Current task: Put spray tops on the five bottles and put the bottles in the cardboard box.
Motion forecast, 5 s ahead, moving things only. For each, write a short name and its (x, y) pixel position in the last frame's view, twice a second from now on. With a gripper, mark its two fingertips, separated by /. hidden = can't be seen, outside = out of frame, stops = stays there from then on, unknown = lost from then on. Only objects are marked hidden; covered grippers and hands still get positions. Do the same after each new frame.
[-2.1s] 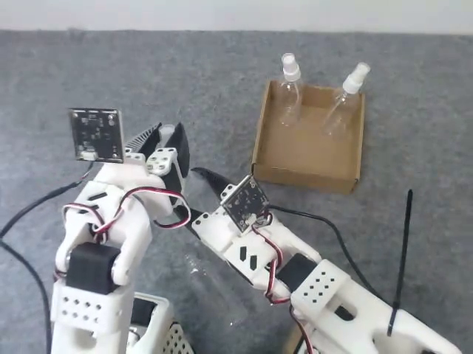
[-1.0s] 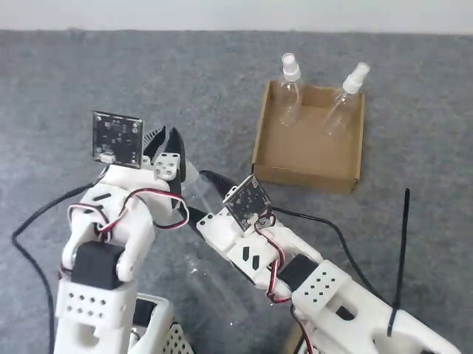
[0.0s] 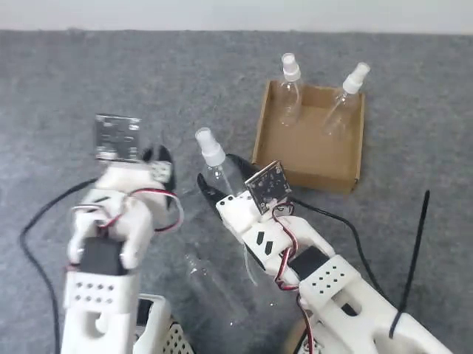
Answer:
clear plastic bottle: (228, 192) (239, 182) (248, 146) (252, 132) (240, 141) (234, 158) (260, 143) (293, 118) hidden hidden hidden
white spray top with tube: (211, 150) (225, 139) (235, 94) (241, 80) (230, 92) (228, 117) (265, 118) (294, 94) (290, 99) stops
left gripper: (152, 146)/(162, 145) (175, 158)/(184, 159) (176, 158)/(204, 161) (182, 158)/(224, 165) (181, 162)/(224, 174) (185, 163)/(227, 178) (184, 164)/(228, 176) (180, 163)/(222, 174) (161, 159)/(195, 163) stops
right gripper: (200, 173)/(226, 154) (212, 163)/(240, 146) (219, 122)/(251, 106) (224, 108)/(256, 94) (212, 120)/(245, 105) (206, 141)/(241, 125) (236, 128)/(270, 121) (274, 110)/(306, 107) (274, 120)/(304, 115) stops

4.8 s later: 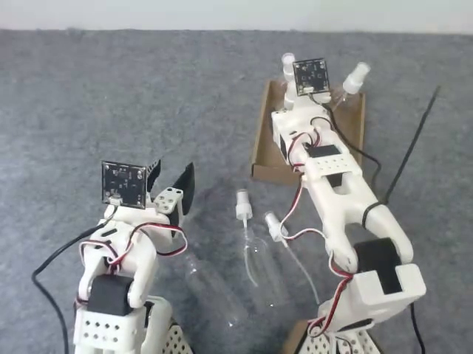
left gripper: (160, 159)/(193, 162) (161, 159)/(194, 162) (161, 159)/(194, 162) (161, 159)/(194, 162) (162, 159)/(194, 162) (162, 159)/(194, 162) (162, 159)/(194, 162) (162, 159)/(194, 162) (162, 159)/(194, 162) (145, 154)/(177, 155) (146, 155)/(179, 156)
right gripper: (276, 118)/(305, 114) (275, 118)/(304, 114) (275, 118)/(304, 114) (273, 119)/(306, 114) (273, 119)/(308, 114) (269, 116)/(308, 113) (270, 108)/(311, 107) (276, 97)/(319, 98) (283, 164)/(322, 159) (247, 246)/(278, 226) (258, 237)/(285, 221)

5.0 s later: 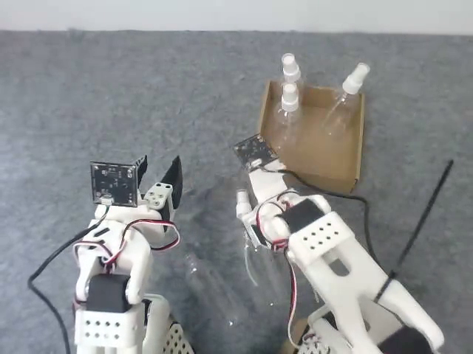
white spray top with tube: (287, 246) hidden (279, 231) (256, 212) (231, 194) (226, 194) (221, 195) stops
right gripper: (258, 237)/(285, 221) (262, 237)/(282, 224) (266, 220)/(280, 212) (246, 194)/(259, 190) (223, 177)/(235, 174) (217, 178)/(230, 175) (212, 178)/(225, 176) (214, 184)/(227, 181) (212, 187)/(230, 184) (213, 194)/(237, 190) (222, 221)/(245, 212)

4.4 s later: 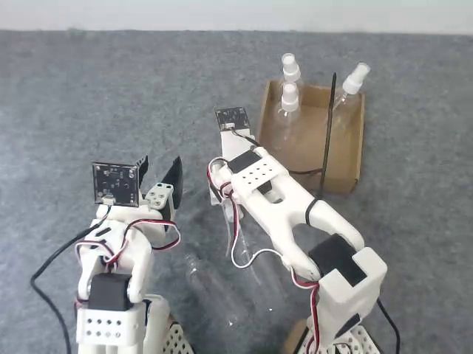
clear plastic bottle: (262, 275) (262, 275) (262, 275) (263, 275) hidden hidden hidden (401, 210) hidden hidden hidden
white spray top with tube: (240, 227) (240, 227) (240, 227) (240, 227) (256, 214) (258, 211) (261, 209) stops
left gripper: (147, 155)/(180, 156) (147, 155)/(180, 156) (147, 155)/(180, 156) (147, 155)/(180, 156) (147, 155)/(180, 156) (147, 155)/(180, 156) (147, 155)/(179, 155) (146, 154)/(178, 155) (152, 158)/(183, 161) (169, 165)/(199, 169) (189, 168)/(214, 172)
right gripper: (211, 188)/(235, 186) (220, 215)/(243, 208) (228, 243)/(251, 230) (237, 266)/(261, 250) (257, 258)/(284, 245) (278, 250)/(304, 239) (314, 241)/(341, 227) (363, 225)/(390, 208) (395, 221)/(423, 208) (407, 227)/(435, 218) (407, 232)/(435, 223)

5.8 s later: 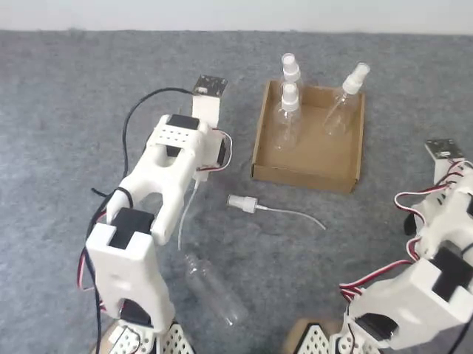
white spray top with tube: (194, 190) hidden (171, 190) (174, 207) (169, 197) (164, 180) (161, 196) (158, 220) stops
left gripper: (198, 165)/(210, 168) (175, 151)/(187, 154) (173, 170)/(185, 173) (174, 181)/(191, 184) (170, 173)/(185, 176) (163, 157)/(176, 160) (159, 170)/(172, 173) (156, 191)/(169, 193) (156, 191)/(169, 193) (156, 191)/(169, 193) (155, 187)/(168, 190)
right gripper: (407, 233)/(435, 223) (407, 233)/(435, 223) (407, 233)/(435, 223) (407, 233)/(435, 223) (407, 233)/(435, 223) (407, 233)/(435, 223) (412, 222)/(440, 212) (419, 209)/(445, 198) (412, 224)/(438, 213) (416, 224)/(441, 213) (413, 222)/(439, 210)

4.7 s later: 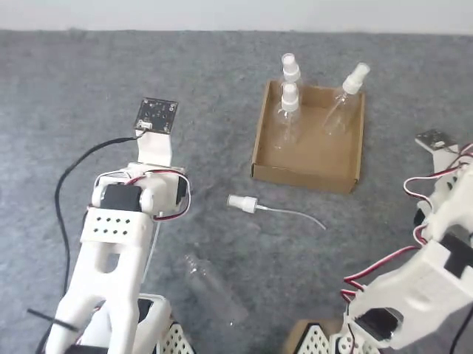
clear plastic bottle: hidden hidden hidden hidden hidden (206, 225) (207, 226) (209, 228) (214, 221) (217, 214) (217, 205)
white spray top with tube: (158, 220) (156, 214) (134, 181) (116, 154) (98, 128) (124, 131) (144, 133) (159, 140) (180, 162) (190, 167) (194, 167)
left gripper: (156, 191)/(169, 193) (154, 185)/(167, 187) (126, 145)/(140, 145) (95, 112)/(114, 109) (64, 80)/(87, 73) (91, 81)/(112, 74) (114, 83)/(134, 77) (134, 93)/(154, 87) (161, 119)/(180, 116) (174, 130)/(193, 130) (179, 137)/(201, 138)
right gripper: (416, 225)/(441, 214) (411, 220)/(437, 208) (350, 173)/(381, 160) (271, 196)/(300, 176) (192, 220)/(219, 193) (177, 222)/(202, 195) (177, 221)/(201, 194) (179, 223)/(202, 195) (180, 212)/(205, 186) (182, 204)/(206, 176) (187, 199)/(209, 168)

